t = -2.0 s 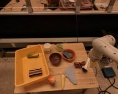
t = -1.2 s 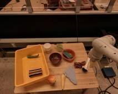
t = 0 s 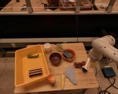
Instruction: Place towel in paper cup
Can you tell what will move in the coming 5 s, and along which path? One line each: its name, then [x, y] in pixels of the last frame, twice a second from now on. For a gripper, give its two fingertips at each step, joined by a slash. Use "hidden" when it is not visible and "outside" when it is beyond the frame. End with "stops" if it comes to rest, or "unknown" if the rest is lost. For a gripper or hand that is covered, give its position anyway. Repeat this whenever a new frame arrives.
robot's right gripper: [90, 67]/[87, 56] [84, 70]/[79, 59] [74, 76]/[68, 66] [73, 76]/[68, 66] [73, 78]/[67, 69] [72, 78]/[67, 70] [69, 76]/[68, 75] [69, 77]/[67, 75] [71, 81]/[65, 71] [72, 82]/[65, 70] [72, 81]/[65, 70]

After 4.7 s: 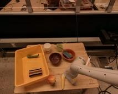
grey towel: [71, 76] [71, 76] [71, 77] [71, 76] [71, 75] [71, 75] [68, 69] [64, 60] [60, 53] [57, 49] [56, 48]
robot's right gripper: [72, 82]/[65, 70] [72, 81]/[65, 70] [70, 79]/[67, 73] [69, 76]/[69, 75] [69, 76]/[69, 75] [70, 75]/[70, 74] [68, 71]/[67, 70] [64, 58]/[64, 58] [59, 52]/[58, 51] [56, 49]/[55, 48] [55, 49]/[55, 49]

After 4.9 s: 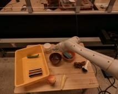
grey towel: [57, 49] [54, 47] [52, 44] [50, 43] [48, 42] [48, 43] [48, 43] [47, 44] [48, 44] stops
robot's right gripper: [56, 49]/[55, 49] [54, 48]/[54, 47] [51, 44]/[51, 43] [49, 43]/[49, 42] [47, 42]/[47, 42] [47, 43]/[46, 42] [49, 46]/[45, 39] [50, 47]/[44, 38] [50, 47]/[46, 37] [50, 47]/[46, 37] [50, 46]/[46, 36]

